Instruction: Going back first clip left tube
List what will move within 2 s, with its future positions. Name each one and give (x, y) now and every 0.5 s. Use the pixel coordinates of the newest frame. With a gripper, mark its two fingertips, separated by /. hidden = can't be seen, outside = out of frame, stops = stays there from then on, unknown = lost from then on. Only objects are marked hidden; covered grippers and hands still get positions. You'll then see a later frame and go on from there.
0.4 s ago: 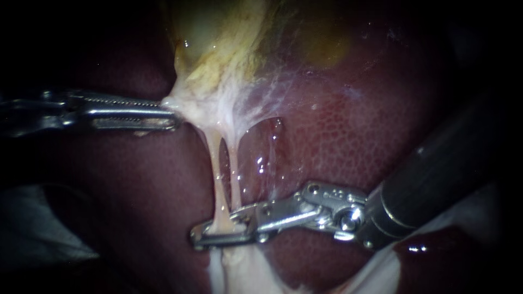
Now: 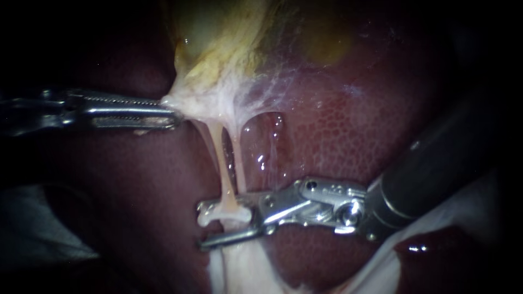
left gripper: (181, 109)/(181, 121) (177, 110)/(177, 123) (176, 110)/(176, 123) (177, 108)/(177, 120) (202, 113)/(200, 125)
right gripper: (199, 207)/(199, 244) (235, 158)/(230, 205) (301, 161)/(301, 212) (320, 148)/(320, 198) (324, 145)/(324, 197)

